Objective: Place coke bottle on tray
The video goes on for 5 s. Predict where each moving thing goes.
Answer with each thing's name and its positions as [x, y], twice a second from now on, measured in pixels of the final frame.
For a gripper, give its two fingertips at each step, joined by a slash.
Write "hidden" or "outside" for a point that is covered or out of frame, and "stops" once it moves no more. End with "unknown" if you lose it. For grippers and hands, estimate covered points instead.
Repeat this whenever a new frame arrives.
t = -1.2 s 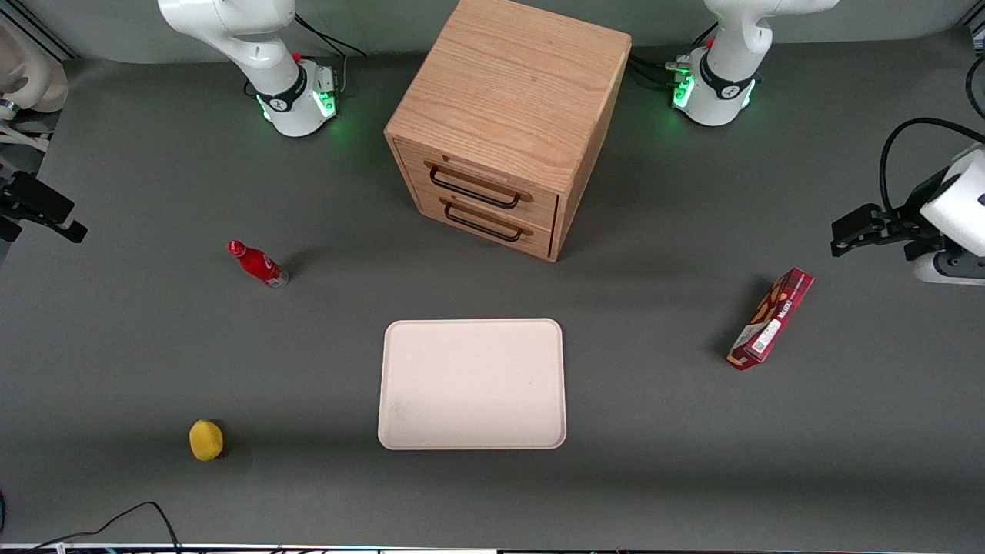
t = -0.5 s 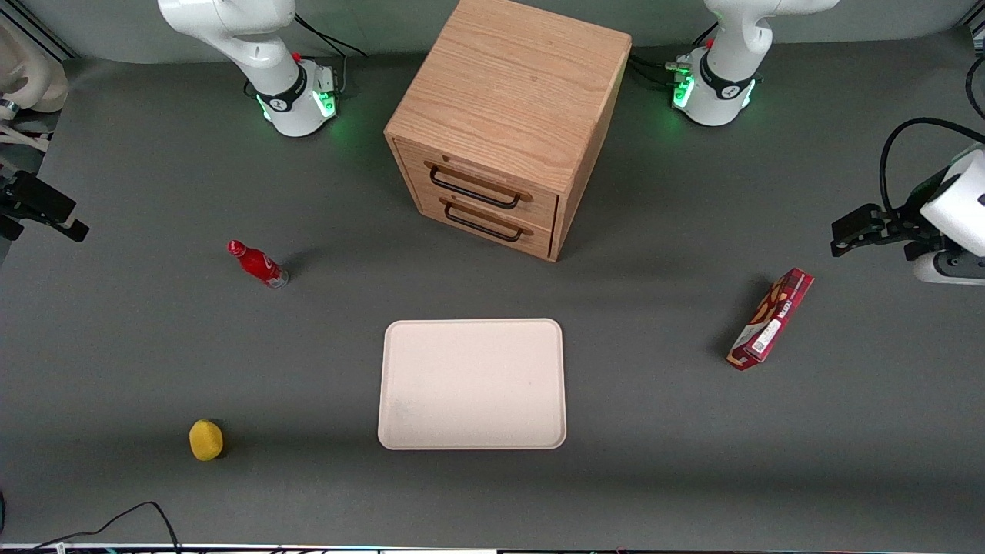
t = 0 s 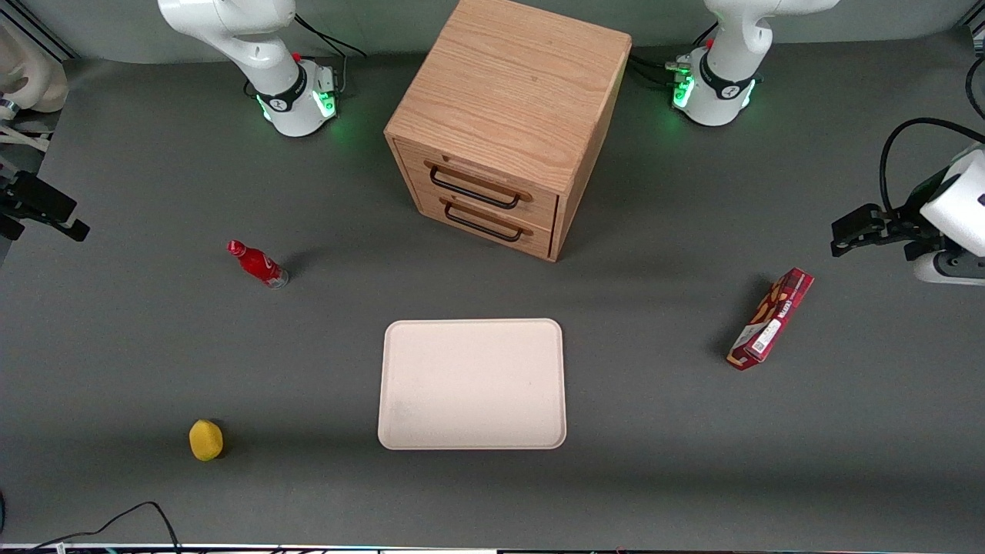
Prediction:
red coke bottle: [260, 265] [260, 265] [260, 265] [260, 265] [260, 265] [260, 265] [260, 265] [261, 266] [263, 267] [271, 279] [309, 315]
gripper: [24, 235]/[84, 236] [25, 236]/[85, 237] [29, 238]/[89, 239] [69, 242]/[125, 242] [136, 251]/[184, 251] [185, 244]/[229, 243] [211, 249]/[247, 246] [220, 251]/[246, 248] [232, 253]/[245, 252] [242, 257]/[257, 255] [282, 310]/[298, 308]

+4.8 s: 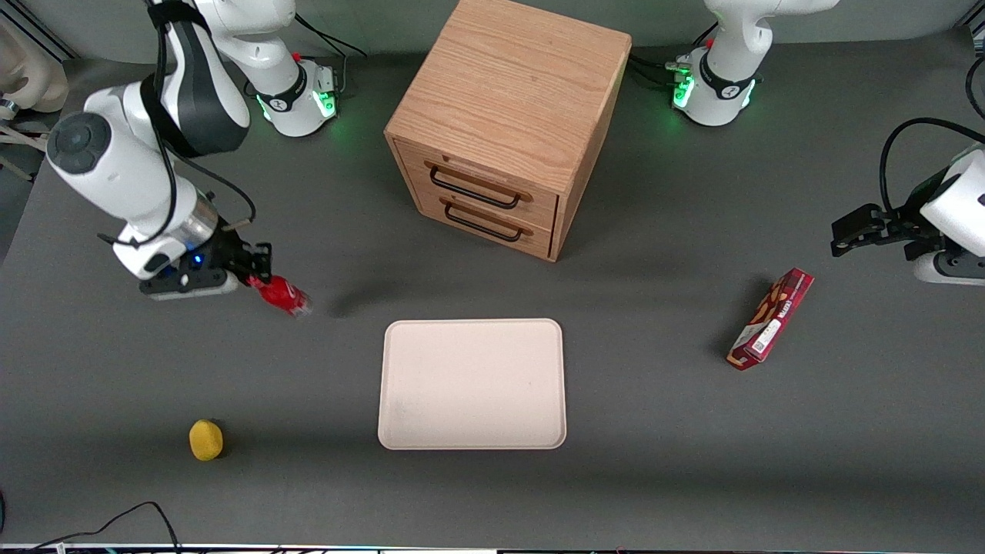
red coke bottle: [282, 294] [359, 352] [378, 377] [387, 396] [394, 407] stops
gripper: [253, 283]/[269, 282] [337, 346]/[353, 344] [358, 391]/[374, 390] [376, 395]/[392, 394] [375, 400]/[391, 400] [358, 402]/[406, 402] [311, 368]/[367, 370] [172, 316]/[232, 319] [24, 253]/[90, 256] [24, 214]/[87, 216] [30, 208]/[93, 209]

